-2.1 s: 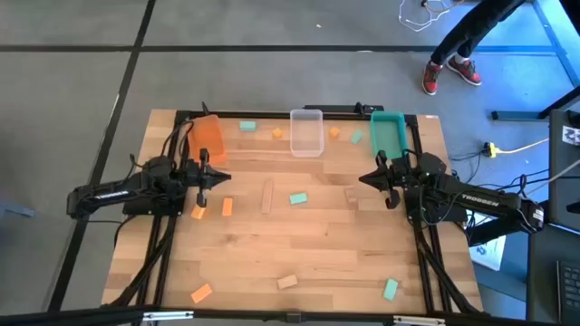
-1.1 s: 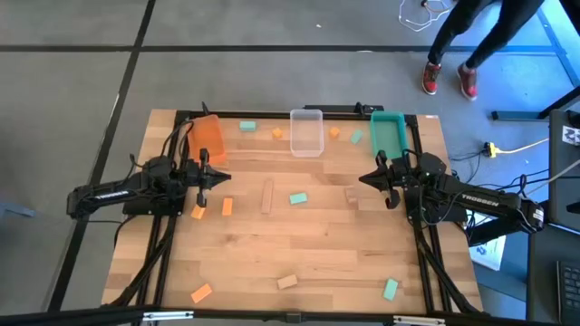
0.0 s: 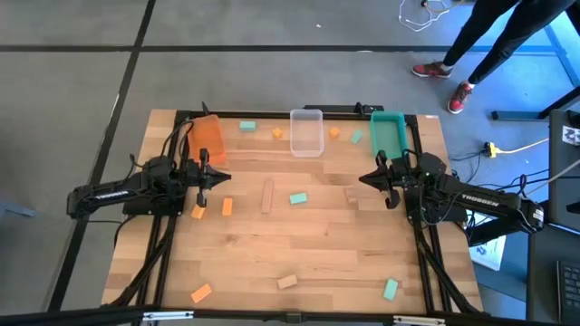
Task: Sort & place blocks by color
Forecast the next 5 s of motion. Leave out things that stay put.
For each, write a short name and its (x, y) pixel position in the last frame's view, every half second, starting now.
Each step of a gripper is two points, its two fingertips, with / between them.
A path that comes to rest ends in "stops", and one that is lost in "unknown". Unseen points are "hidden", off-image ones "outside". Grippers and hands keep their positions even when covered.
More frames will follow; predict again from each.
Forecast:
robot's left gripper: (231, 177)/(231, 177) (231, 177)/(231, 177) (224, 168)/(224, 168) (227, 157)/(227, 157) (224, 163)/(224, 163) (226, 168)/(226, 168) (224, 158)/(224, 158) (234, 165)/(234, 165) (237, 174)/(237, 174) (236, 177)/(238, 176) (231, 181)/(241, 179)

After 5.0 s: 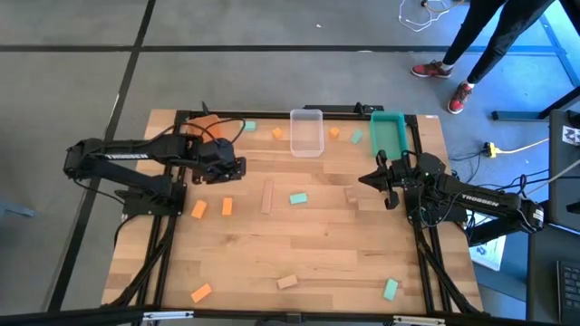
robot's left gripper: (231, 181)/(241, 179) (225, 196)/(237, 195) (223, 202)/(235, 201) (224, 207)/(235, 206) (222, 208)/(233, 207) (223, 207)/(234, 206) (222, 206)/(233, 206) (224, 205)/(231, 205) (233, 200)/(239, 202) (227, 171)/(234, 174) (209, 142)/(216, 144)

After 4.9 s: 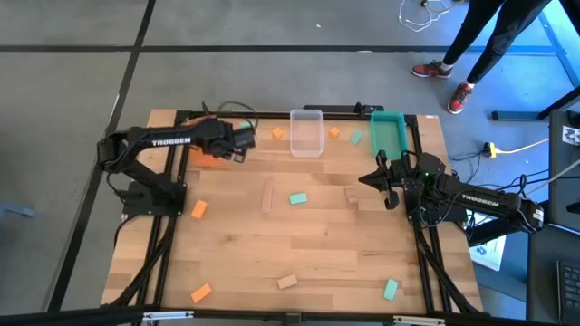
robot's left gripper: (215, 147)/(222, 149) (201, 131)/(208, 133) (206, 135)/(214, 137) (206, 136)/(215, 138) (221, 137)/(230, 141) (237, 158)/(243, 165) (243, 167)/(248, 176) stops
robot's right gripper: (358, 180)/(358, 180) (358, 180)/(358, 180) (358, 180)/(358, 180) (359, 180)/(358, 180) (359, 180)/(358, 179) (366, 164)/(366, 164) (363, 179)/(363, 178) (357, 183)/(358, 175) (358, 202)/(356, 194) (354, 206)/(352, 199) (352, 205)/(350, 198)

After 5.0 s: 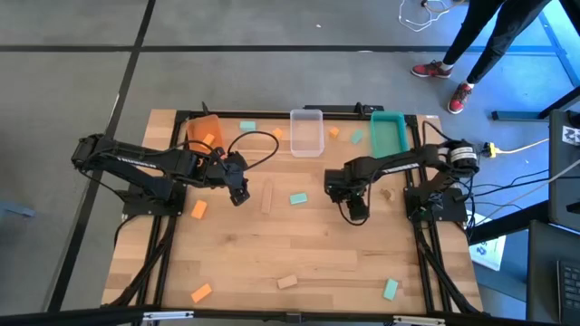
robot's right gripper: (352, 205)/(350, 198) (352, 203)/(351, 200) (329, 177)/(329, 175) (304, 137)/(304, 135) (307, 135)/(308, 133) (307, 135)/(309, 130) (324, 140)/(326, 135) (362, 167)/(365, 163) (353, 189)/(354, 183) (325, 192)/(325, 186) (309, 194)/(307, 185)

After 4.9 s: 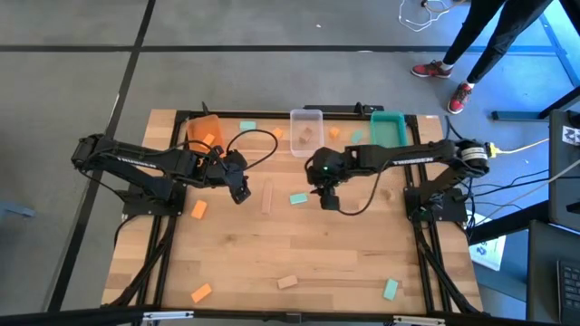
robot's right gripper: (311, 193)/(310, 185) (302, 199)/(300, 189) (301, 201)/(299, 191) (301, 203)/(299, 193) (303, 202)/(301, 193) (300, 200)/(300, 193) (300, 191)/(300, 184) (325, 176)/(326, 169) (352, 158)/(354, 151) (382, 138)/(387, 133) (387, 137)/(393, 132)

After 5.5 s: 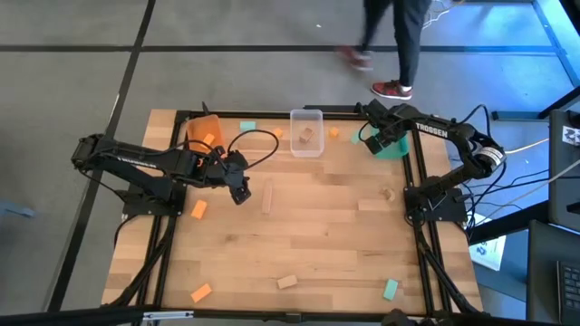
robot's right gripper: (388, 140)/(394, 136) (384, 141)/(395, 134) (356, 139)/(365, 132) (366, 175)/(373, 166) (351, 201)/(354, 190) (377, 198)/(384, 188) (389, 197)/(397, 188) (384, 198)/(390, 189) (377, 192)/(379, 189) (338, 156)/(341, 153) (314, 135)/(317, 132)

